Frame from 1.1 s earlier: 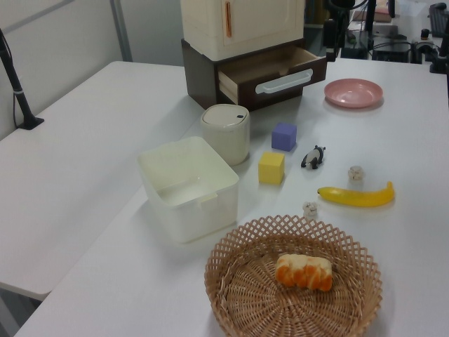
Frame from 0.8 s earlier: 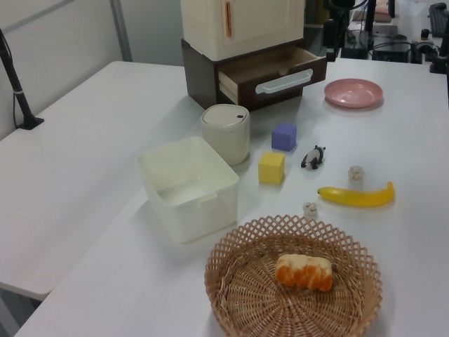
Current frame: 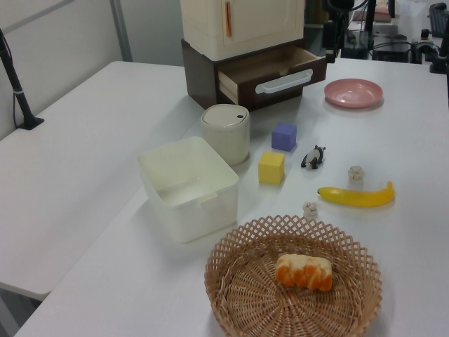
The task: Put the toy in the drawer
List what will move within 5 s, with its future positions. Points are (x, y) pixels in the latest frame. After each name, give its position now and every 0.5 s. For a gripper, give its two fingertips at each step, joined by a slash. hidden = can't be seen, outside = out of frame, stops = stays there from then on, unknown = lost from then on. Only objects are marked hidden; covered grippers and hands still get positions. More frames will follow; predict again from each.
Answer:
black and white toy animal: (314, 157) (314, 157) (314, 157) (314, 157) (314, 157) (314, 157) (314, 157) (311, 152) (292, 122) (273, 76) (265, 55)
gripper: (339, 48)/(330, 62) (339, 48)/(330, 62) (339, 49)/(330, 62) (337, 53)/(331, 67) (335, 70)/(336, 85) (320, 110)/(326, 129) (310, 141)/(320, 160) (308, 149)/(313, 158) (287, 118)/(290, 127) (271, 64)/(273, 75) (263, 46)/(265, 58)

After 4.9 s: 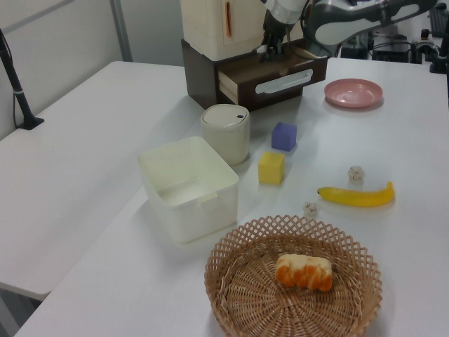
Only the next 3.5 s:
black and white toy animal: (267, 50) (260, 68) (257, 75) stops
gripper: (264, 45)/(266, 57) (263, 46)/(266, 62) (263, 37)/(266, 63) (269, 47)/(268, 72) (302, 64)/(300, 83) (326, 55)/(318, 71) (332, 51)/(322, 66) (328, 50)/(318, 64)

